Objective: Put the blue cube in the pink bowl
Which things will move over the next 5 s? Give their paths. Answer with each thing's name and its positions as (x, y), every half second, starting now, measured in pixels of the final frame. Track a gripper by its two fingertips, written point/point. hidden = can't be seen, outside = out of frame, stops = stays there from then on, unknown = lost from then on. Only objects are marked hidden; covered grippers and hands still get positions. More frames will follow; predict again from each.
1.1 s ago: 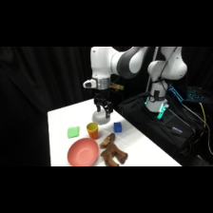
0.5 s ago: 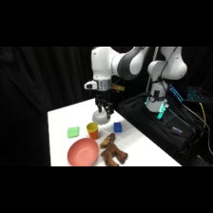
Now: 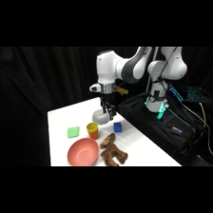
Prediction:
blue cube: (118, 127) (118, 127) (118, 127) (118, 127) (118, 127) (118, 127) (117, 127) (118, 126) (119, 122) (119, 118) (119, 114)
gripper: (105, 113)/(112, 120) (109, 115)/(115, 122) (113, 116)/(118, 123) (113, 118)/(116, 126) (114, 121)/(117, 129) (115, 124)/(118, 131) (115, 126)/(117, 131) (116, 125)/(118, 130) (117, 121)/(120, 125) (117, 117)/(120, 121) (116, 113)/(120, 117)

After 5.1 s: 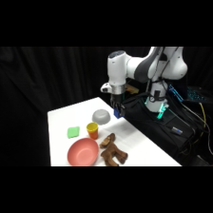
blue cube: (119, 113) (113, 112) (105, 112) (98, 115) (91, 119) (86, 124) (86, 131) (84, 137) (84, 144) (85, 153) (85, 153)
gripper: (116, 112)/(120, 116) (110, 111)/(114, 115) (102, 111)/(106, 115) (94, 114)/(99, 118) (87, 117)/(92, 122) (82, 123)/(88, 128) (83, 129)/(89, 134) (81, 135)/(87, 140) (79, 139)/(87, 145) (79, 141)/(89, 149) (78, 140)/(88, 149)

